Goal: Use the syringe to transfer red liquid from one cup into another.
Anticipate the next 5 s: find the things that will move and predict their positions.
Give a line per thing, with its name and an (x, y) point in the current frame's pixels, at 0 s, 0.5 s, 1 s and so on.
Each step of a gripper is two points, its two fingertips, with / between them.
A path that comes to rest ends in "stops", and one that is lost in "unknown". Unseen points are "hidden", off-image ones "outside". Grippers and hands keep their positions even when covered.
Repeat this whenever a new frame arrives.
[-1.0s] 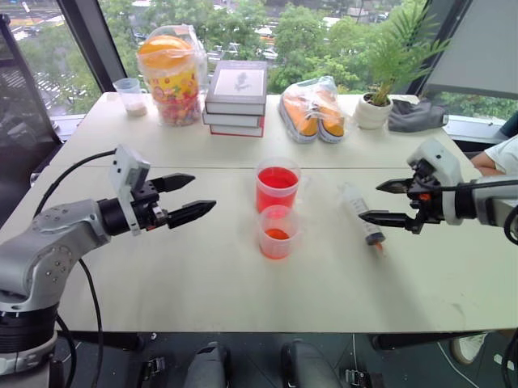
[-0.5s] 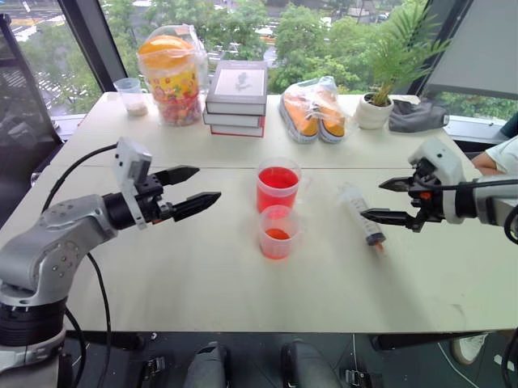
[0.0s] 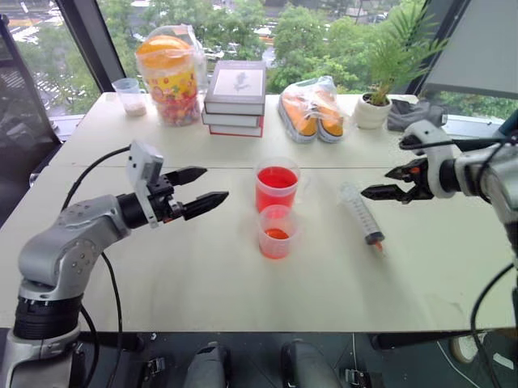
clear plastic syringe: (362, 217) (363, 217) (365, 217) (354, 152) (320, 87) (294, 130) (280, 151) (278, 150) (280, 146) (281, 144) (276, 145)
left gripper: (229, 193)/(207, 170) (233, 192)/(212, 167) (233, 192)/(210, 168) (235, 182)/(213, 157) (242, 163)/(221, 138) (266, 143)/(247, 116) (290, 129)/(272, 101) (297, 116)/(287, 101) (296, 110)/(291, 102) (296, 102)/(293, 98) (295, 91)/(287, 80)
right gripper: (361, 193)/(384, 175) (347, 206)/(359, 201) (345, 212)/(356, 201) (336, 141)/(352, 136) (307, 72)/(330, 69) (281, 122)/(302, 115) (265, 145)/(287, 138) (263, 147)/(284, 139) (265, 145)/(286, 138) (267, 145)/(287, 138) (262, 152)/(282, 143)

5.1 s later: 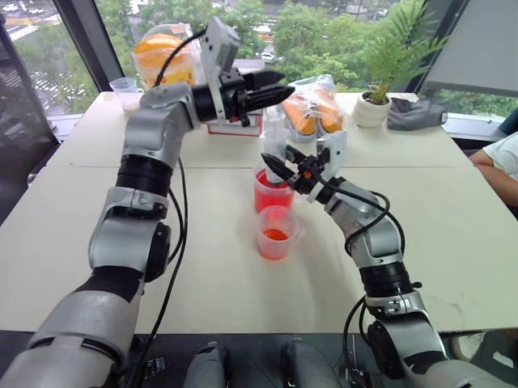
clear plastic syringe: (274, 145) (283, 131) (293, 125) (284, 178) (285, 177) (282, 179) (281, 179) (280, 179) (308, 146) (355, 168) (374, 206)
left gripper: (295, 88)/(285, 75) (265, 111)/(248, 86) (261, 122)/(244, 95) (278, 128)/(266, 102) (303, 136)/(296, 115) (301, 135)/(299, 129) (300, 138)/(295, 123) (300, 140)/(291, 117) (268, 149)/(253, 122) (253, 164)/(236, 139) (252, 174)/(234, 149)
right gripper: (261, 154)/(281, 145) (269, 135)/(290, 126) (277, 134)/(300, 121) (270, 185)/(290, 171) (270, 185)/(290, 171) (267, 188)/(287, 174) (266, 183)/(286, 169) (264, 178)/(285, 165) (293, 138)/(316, 130) (340, 159)/(356, 152) (354, 196)/(366, 189)

